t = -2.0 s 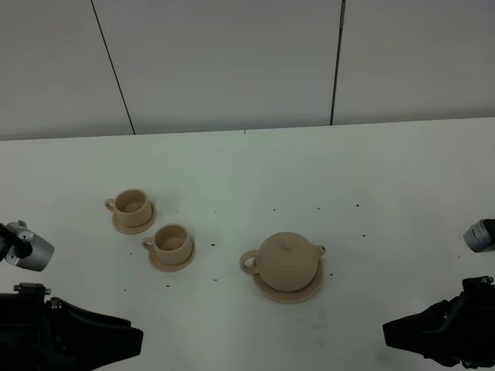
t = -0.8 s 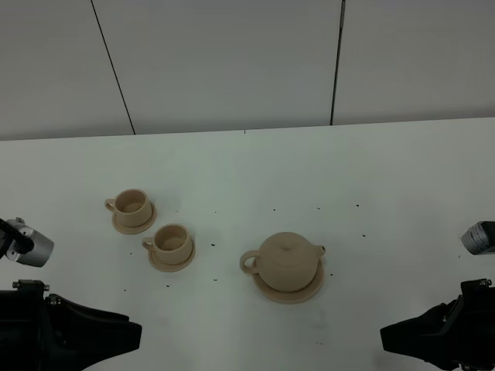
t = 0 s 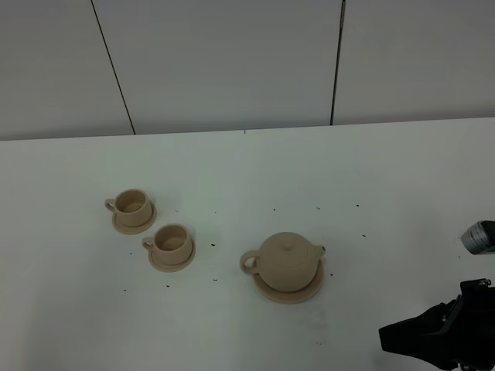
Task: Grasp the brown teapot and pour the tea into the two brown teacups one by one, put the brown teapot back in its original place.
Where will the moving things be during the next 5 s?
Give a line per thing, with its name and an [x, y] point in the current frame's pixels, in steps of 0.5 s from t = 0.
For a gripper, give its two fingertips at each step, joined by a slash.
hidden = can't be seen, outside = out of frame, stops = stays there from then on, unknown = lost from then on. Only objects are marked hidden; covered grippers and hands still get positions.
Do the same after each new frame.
right gripper: [381, 342]/[381, 335] [381, 342]/[381, 335] [382, 342]/[381, 335] [382, 340]/[381, 333] [382, 339]/[381, 332] [381, 328]/[380, 321] [372, 277]/[372, 270] [353, 230]/[353, 223] [297, 199]/[295, 193] [249, 219]/[247, 212] [244, 244]/[243, 234]

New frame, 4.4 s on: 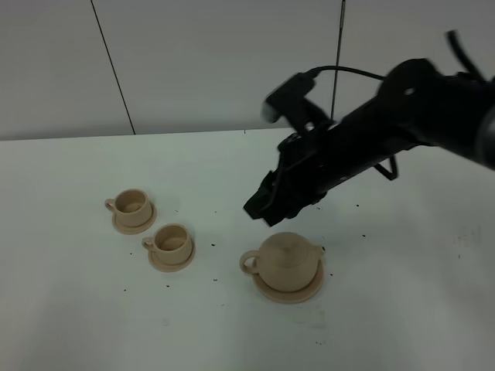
right gripper: [250, 214]/[247, 208] [245, 239]/[244, 230] [240, 265]/[240, 252] [239, 279]/[239, 264] [241, 286]/[242, 270] [243, 293]/[245, 278] [247, 298]/[249, 283] [256, 303]/[261, 290] [267, 309]/[273, 297] [276, 314]/[283, 302] [283, 316]/[291, 304]

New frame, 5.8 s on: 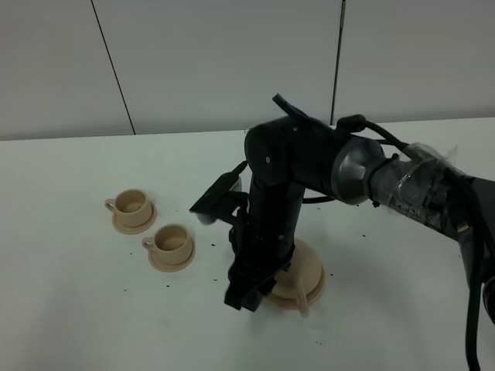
right gripper: [252, 310]/[268, 292] [244, 275]/[270, 260] [256, 271]/[286, 267] [285, 279]/[307, 278] [286, 289]/[313, 286] [282, 298]/[315, 295] [285, 297]/[316, 293] [288, 303]/[318, 299] [293, 302]/[318, 299] [298, 303]/[314, 301] [299, 307]/[314, 304]

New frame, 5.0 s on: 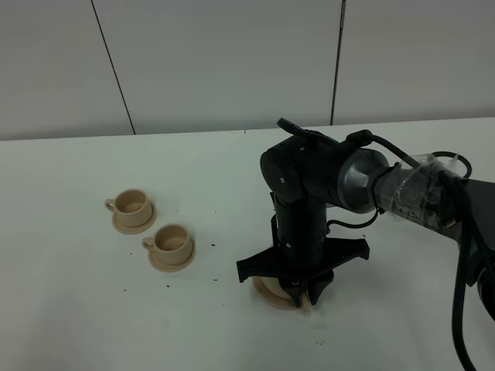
right gripper: [299, 307]/[314, 304] [297, 307]/[318, 303] [296, 305]/[319, 301] [301, 303]/[316, 300] [304, 303]/[315, 300] [305, 299]/[316, 295] [306, 293]/[317, 289] [305, 290]/[317, 287] [303, 292]/[315, 288] [301, 294]/[312, 291] [296, 299]/[309, 296]

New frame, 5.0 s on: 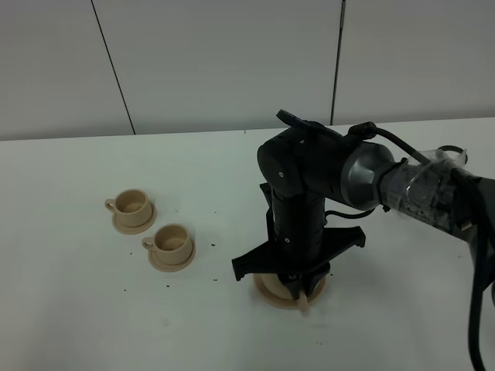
right gripper: [296, 299]/[309, 296] [290, 309]/[316, 301] [297, 305]/[319, 299] [301, 303]/[320, 297] [304, 302]/[321, 296] stops

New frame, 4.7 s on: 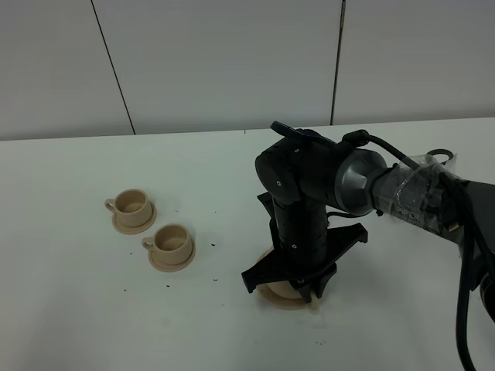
right gripper: [309, 302]/[319, 298] [307, 298]/[318, 294] [306, 295]/[318, 291] [305, 292]/[317, 288] [305, 295]/[317, 291] [305, 303]/[318, 298] [301, 305]/[319, 298] [303, 307]/[321, 300] [306, 308]/[320, 302] [308, 306]/[319, 302] [307, 301]/[318, 297]

